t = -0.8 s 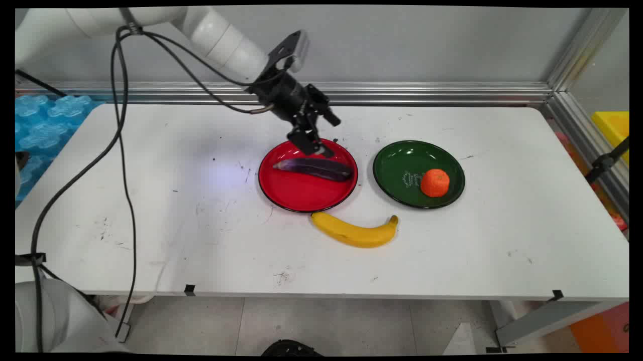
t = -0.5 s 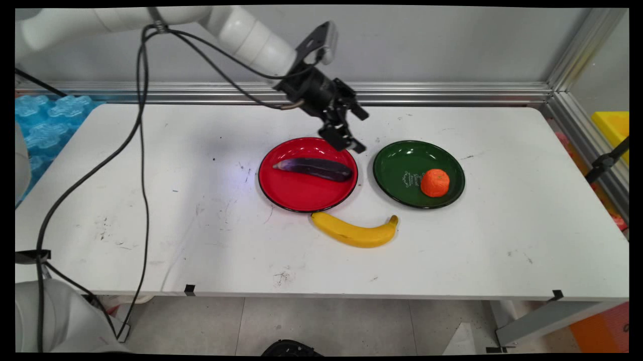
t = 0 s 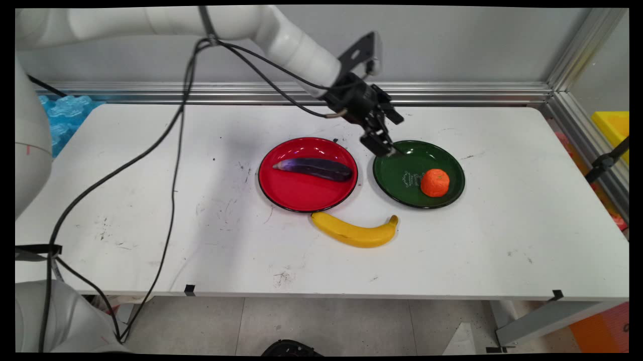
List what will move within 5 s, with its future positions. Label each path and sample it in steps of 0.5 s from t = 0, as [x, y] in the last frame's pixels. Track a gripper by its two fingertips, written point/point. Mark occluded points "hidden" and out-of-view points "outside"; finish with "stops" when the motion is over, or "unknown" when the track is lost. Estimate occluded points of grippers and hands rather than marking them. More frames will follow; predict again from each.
orange tangerine: [435, 183] [435, 183] [435, 183] [435, 183] [435, 183] [436, 183] [436, 178] [426, 161] [386, 149] [356, 152] [330, 161]
robot gripper: [396, 154]/[400, 120] [423, 172]/[425, 136] [434, 182]/[433, 149] [439, 188]/[437, 155] [440, 192]/[438, 158] [439, 189]/[438, 165] [439, 183]/[438, 167] [428, 166]/[428, 150] [387, 154]/[389, 138] [356, 157]/[360, 141] [330, 166]/[334, 149]

